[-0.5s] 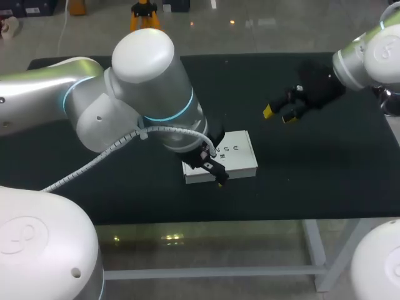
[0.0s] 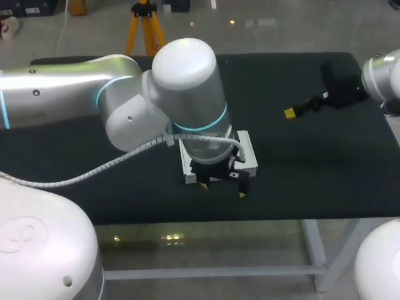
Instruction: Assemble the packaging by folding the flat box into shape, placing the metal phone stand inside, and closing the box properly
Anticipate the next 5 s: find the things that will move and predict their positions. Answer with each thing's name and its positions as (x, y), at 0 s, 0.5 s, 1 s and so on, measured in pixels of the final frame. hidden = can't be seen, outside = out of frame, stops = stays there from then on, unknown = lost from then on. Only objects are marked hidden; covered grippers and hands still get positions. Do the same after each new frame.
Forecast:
white cardboard box: (218, 157) (218, 157) (218, 157) (218, 156) (216, 151) (215, 141) (215, 130) (216, 120) (215, 112) (214, 104) (213, 95)
robot's left gripper: (224, 187) (228, 195) (224, 191) (218, 182) (216, 172) (212, 159) (214, 148) (214, 139) (214, 130) (216, 123) (214, 110)
robot's right gripper: (298, 110) (298, 111) (302, 107) (303, 103) stops

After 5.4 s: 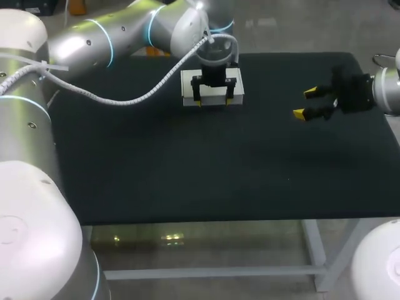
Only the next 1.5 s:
robot's left gripper: (213, 100) (212, 93) (204, 91) (188, 95)

